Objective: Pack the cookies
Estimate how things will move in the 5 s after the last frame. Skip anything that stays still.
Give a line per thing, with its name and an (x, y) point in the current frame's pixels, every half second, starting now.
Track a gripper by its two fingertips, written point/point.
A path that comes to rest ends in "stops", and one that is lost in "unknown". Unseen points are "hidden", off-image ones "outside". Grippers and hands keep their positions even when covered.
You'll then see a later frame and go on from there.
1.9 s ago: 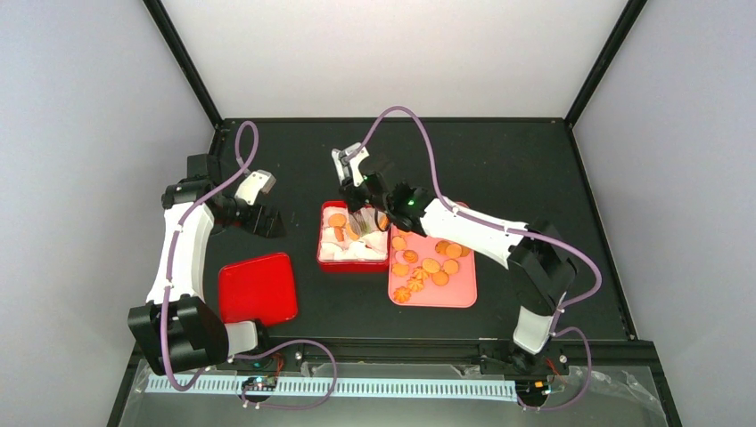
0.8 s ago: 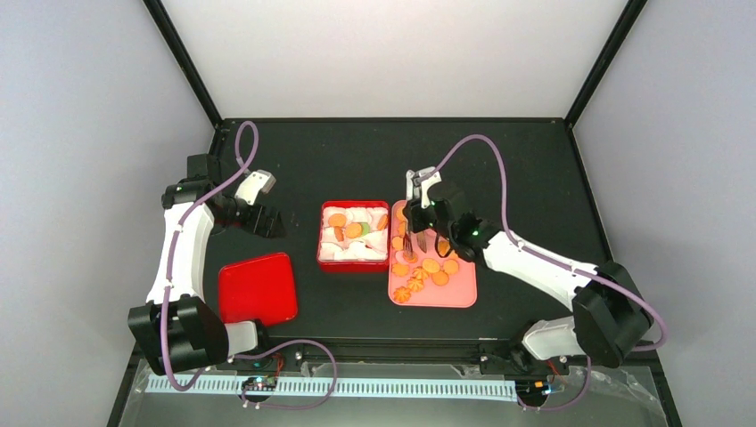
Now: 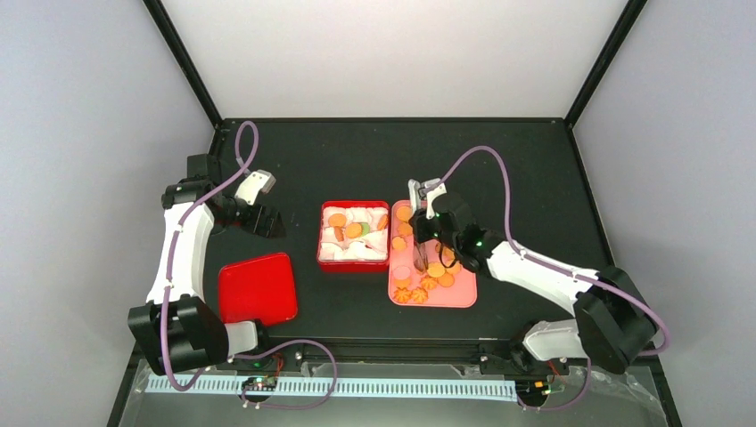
metal tongs: (421, 244) (406, 213) (381, 209) (376, 209) (408, 222) (434, 242) (438, 251) (418, 229) (353, 232) (328, 237) (325, 237)
round orange cookie: (421, 264) (409, 235) (386, 233) (380, 239) (380, 241) (380, 241) (380, 241) (380, 241) hidden hidden hidden
round orange cookie: (435, 269) (435, 269) (435, 269) (435, 269) (435, 269) (436, 269) (437, 272) (418, 246) (358, 248) (334, 255) (330, 254)
right gripper: (417, 243)/(425, 242) (402, 213)/(412, 212) (377, 208)/(386, 207) (371, 208)/(381, 207) (403, 224)/(413, 222) (429, 247)/(440, 245) (432, 255)/(443, 253) (415, 232)/(425, 231) (350, 235)/(359, 233) (323, 239)/(333, 237) (320, 239)/(329, 237)

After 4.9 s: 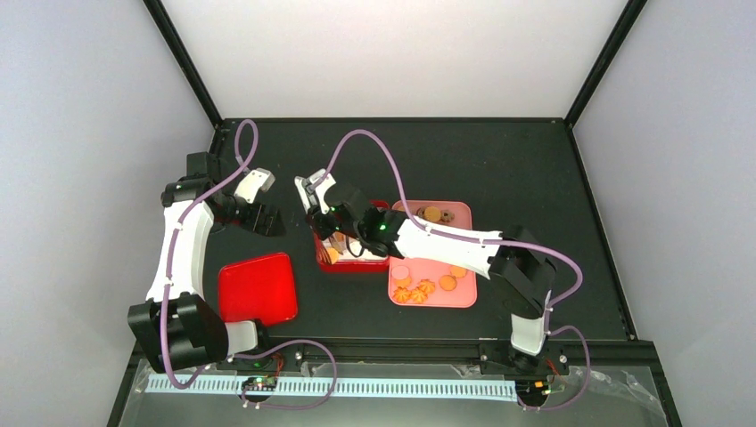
metal tongs: (325, 237) (323, 235) (321, 232) (322, 231) (323, 232) (349, 229) (386, 247) (398, 256) (396, 256) (402, 253) (406, 246)
right gripper: (320, 239)/(330, 237) (318, 237)/(327, 235) (317, 235)/(326, 233) (318, 236)/(327, 233) (318, 237)/(329, 235) (345, 233)/(356, 232) (383, 252)/(395, 251) (394, 262)/(405, 261) (392, 262)/(402, 260) (398, 259)/(407, 257) (402, 255)/(411, 252)

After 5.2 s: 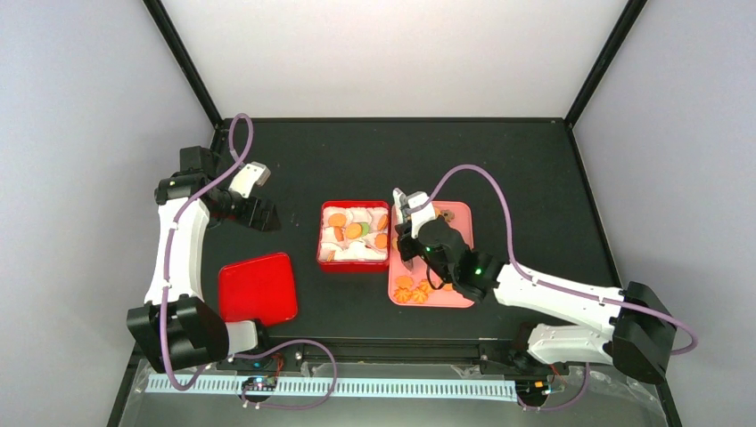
metal tongs: (408, 243) (372, 223) (357, 227) (352, 228) (371, 235) (402, 253) (402, 261) (403, 260) (395, 239) (375, 228) (371, 231)
round pink cookie: (412, 262) (374, 242) (361, 247) (356, 251) stops
round orange cookie: (404, 282) (404, 282) (404, 282) (404, 282) (404, 282) (404, 282) (405, 282) (407, 278) (397, 256) (378, 246) (374, 249)
right gripper: (403, 252)/(411, 250) (370, 230)/(378, 228) (353, 233)/(362, 230) (349, 234)/(359, 232) (368, 240)/(379, 238) (399, 257)/(410, 256) (400, 266)/(410, 265) (401, 264)/(411, 263) (394, 245)/(403, 244) (374, 234)/(383, 233) (369, 237)/(378, 236)

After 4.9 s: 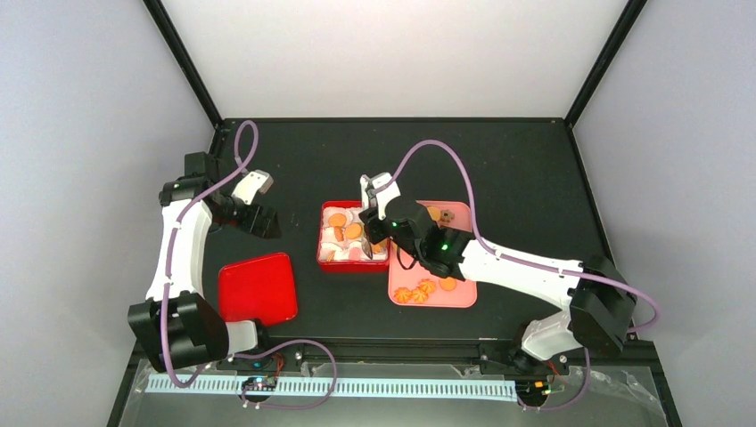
red square lid: (257, 290) (257, 290) (257, 290) (257, 290) (257, 290) (259, 288) (273, 275) (264, 259) (287, 244) (306, 247) (310, 239)
metal tongs: (371, 231) (373, 229) (443, 231) (449, 259) (444, 256) stops
left gripper: (280, 235)/(267, 238) (279, 236)/(266, 239) (264, 253)/(252, 256) (257, 265)/(249, 270) (254, 267)/(246, 273) (253, 255)/(247, 262) (261, 243)/(254, 249) (252, 228)/(244, 234) (266, 227)/(254, 234) (286, 235)/(276, 242) (288, 233)/(278, 240)
right gripper: (369, 237)/(378, 236) (370, 235)/(380, 234) (440, 224)/(449, 225) (457, 235)/(468, 244) (451, 224)/(469, 234) (450, 221)/(464, 237) (438, 225)/(452, 240) (401, 218)/(412, 228) (348, 235)/(364, 242) (323, 247)/(343, 255) (333, 227)/(352, 243)

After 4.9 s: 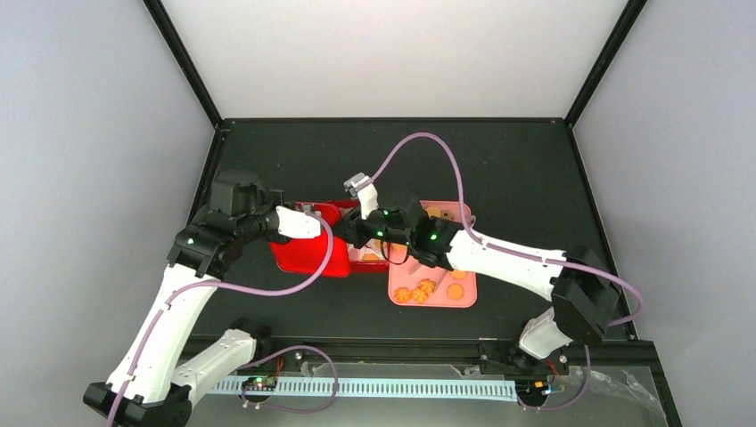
red square lid: (311, 241) (307, 229) (282, 218) (277, 220) (277, 221) (289, 222) (306, 225) (323, 228) (334, 241) (337, 248) (339, 219)
left gripper: (287, 235)/(278, 242) (292, 223)/(283, 230) (288, 233)/(278, 242) (300, 234)/(289, 245) (308, 231)/(297, 243) (307, 233)/(296, 244) (301, 240)/(291, 251) (296, 247)/(286, 257) (307, 254)/(298, 263) (310, 254)/(300, 263) (301, 229)/(285, 242)
right gripper: (332, 229)/(351, 244) (340, 215)/(357, 238) (347, 211)/(364, 237) (361, 214)/(378, 242) (369, 215)/(385, 244) (372, 217)/(383, 249) (373, 221)/(376, 258) (374, 224)/(370, 267) (358, 236)/(358, 282) (347, 248)/(340, 284) (353, 229)/(348, 249)

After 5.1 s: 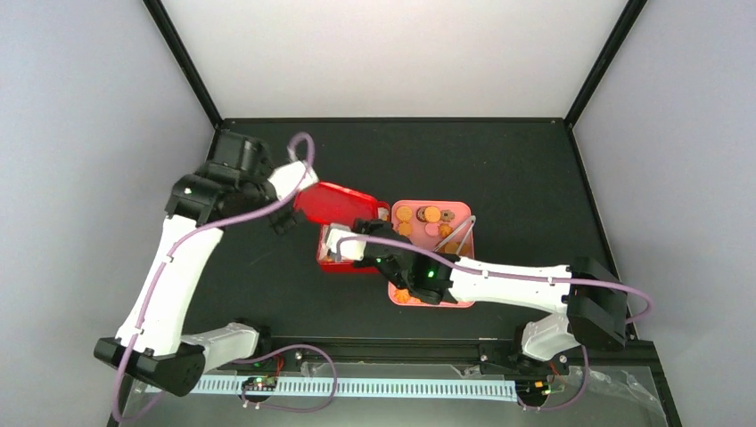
red square lid: (340, 208) (352, 181) (346, 222) (344, 224) (347, 226) (347, 234) stops
left gripper: (298, 219)/(280, 234) (278, 169)/(260, 187) (293, 212)/(273, 222) (306, 243)/(290, 249) (314, 245)/(300, 251) (313, 241)/(300, 250) (314, 239)/(301, 249) (317, 232)/(305, 243) (318, 226)/(306, 235) (319, 233)/(308, 243) (319, 242)/(308, 252)
right gripper: (356, 221)/(353, 236) (371, 203)/(379, 216) (360, 230)/(366, 234) (357, 229)/(364, 235) (361, 232)/(368, 238) (370, 240)/(377, 244) (384, 243)/(388, 249) (377, 235)/(382, 240) (378, 232)/(382, 236) (377, 227)/(382, 232) (377, 225)/(382, 230)

